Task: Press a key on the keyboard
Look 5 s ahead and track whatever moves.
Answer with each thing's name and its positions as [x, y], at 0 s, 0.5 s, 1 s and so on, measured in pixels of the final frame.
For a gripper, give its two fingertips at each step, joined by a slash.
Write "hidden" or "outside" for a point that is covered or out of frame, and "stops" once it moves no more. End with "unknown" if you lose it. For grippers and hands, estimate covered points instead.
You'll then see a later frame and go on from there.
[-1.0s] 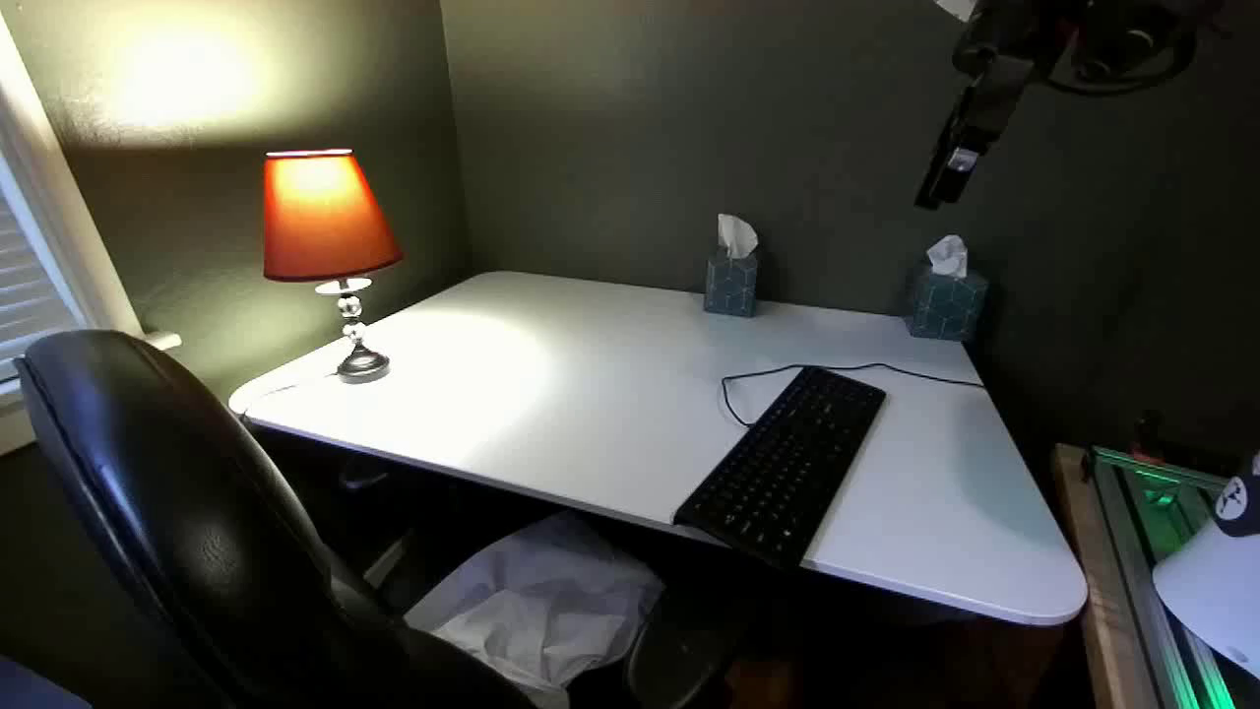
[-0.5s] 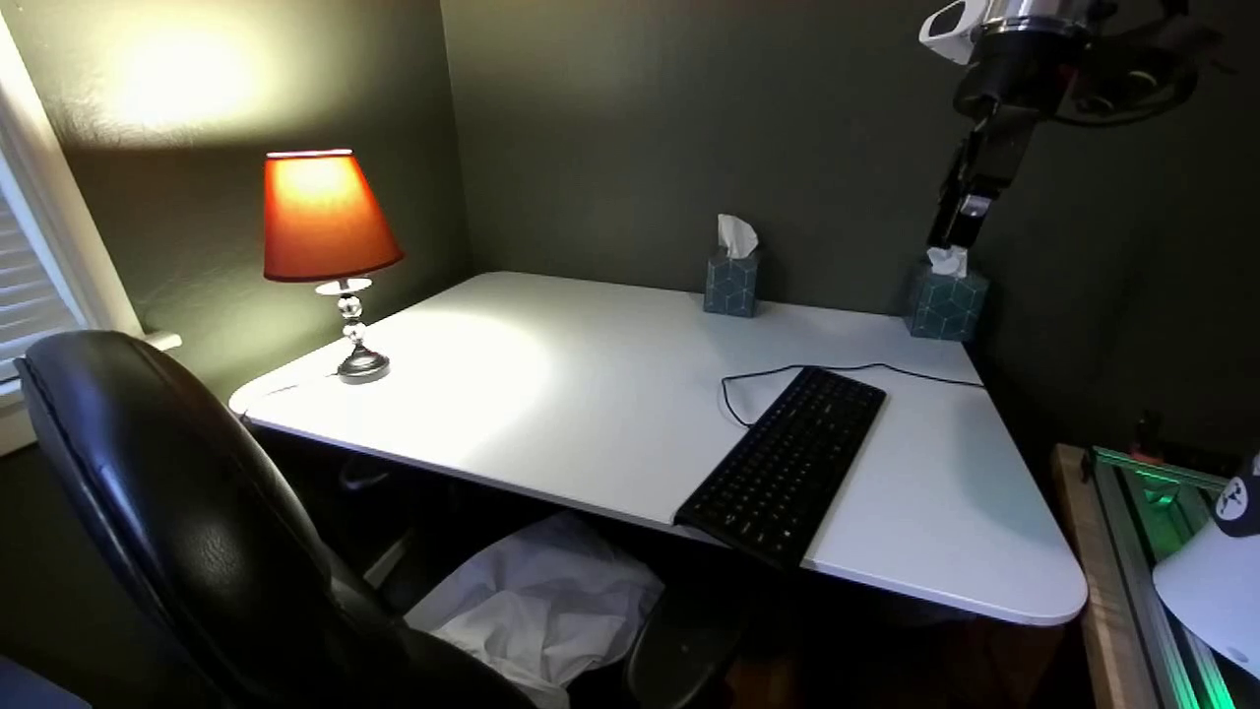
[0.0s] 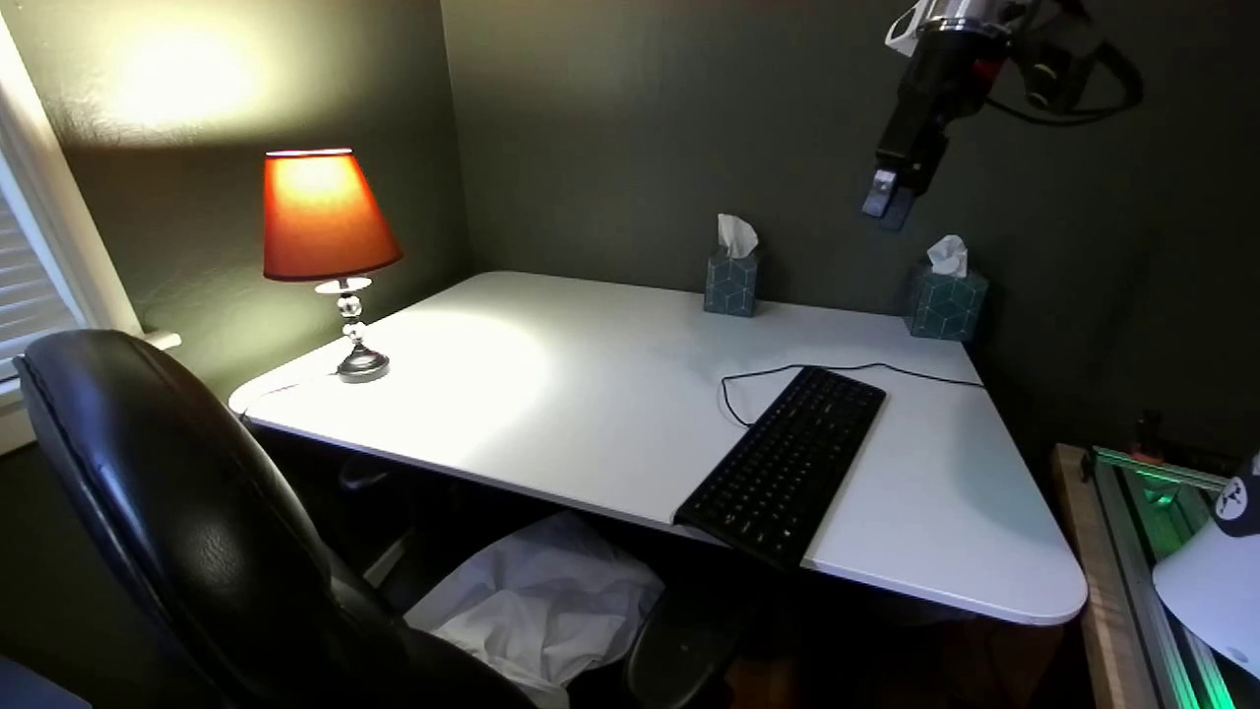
gripper: [886, 232]/[871, 222] [828, 267]/[803, 274] [824, 299]/[803, 317] [828, 334]/[809, 356] [815, 365]/[808, 376] [802, 383]/[802, 384] [795, 393]/[795, 393] [787, 403]/[787, 403] [782, 411]/[782, 411] [778, 416]/[778, 417] [774, 418]/[774, 418]

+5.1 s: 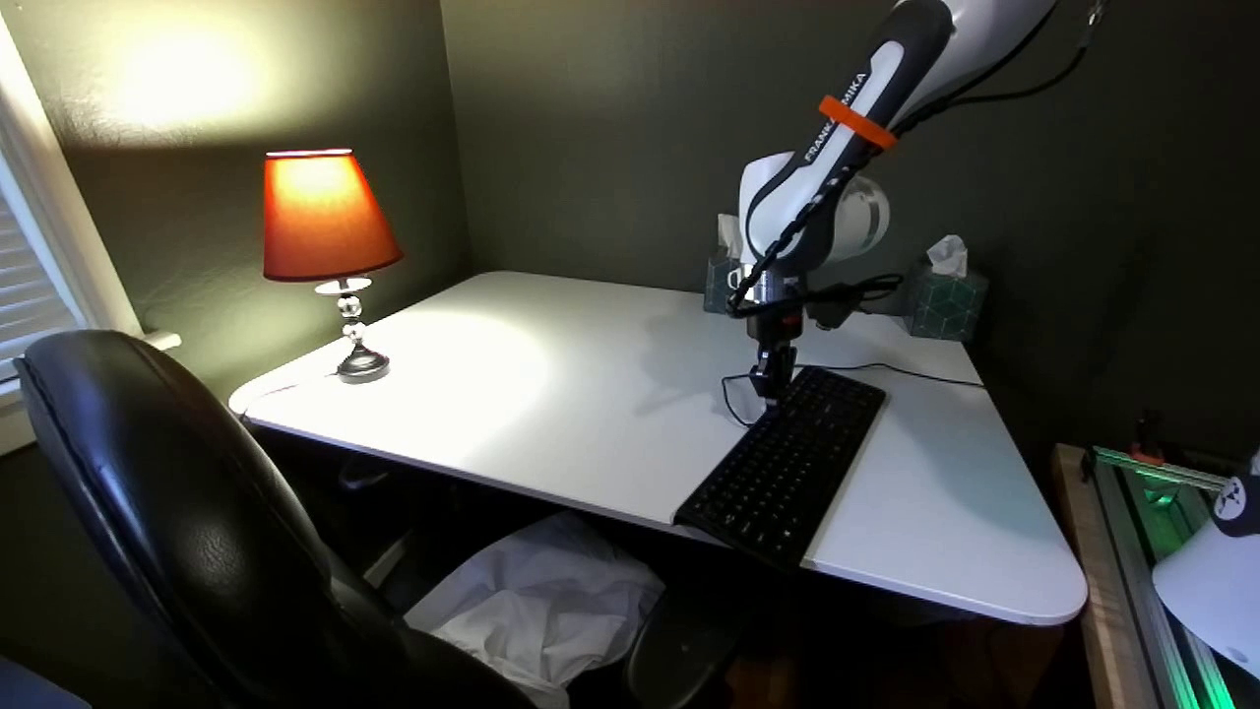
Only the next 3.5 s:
gripper: [774, 418]/[774, 418] [773, 419]/[773, 419] [773, 419]/[773, 419] [773, 419]/[773, 419] [773, 419]/[773, 419] [774, 417]/[774, 417] [771, 407]/[771, 408] [771, 392]/[762, 401]

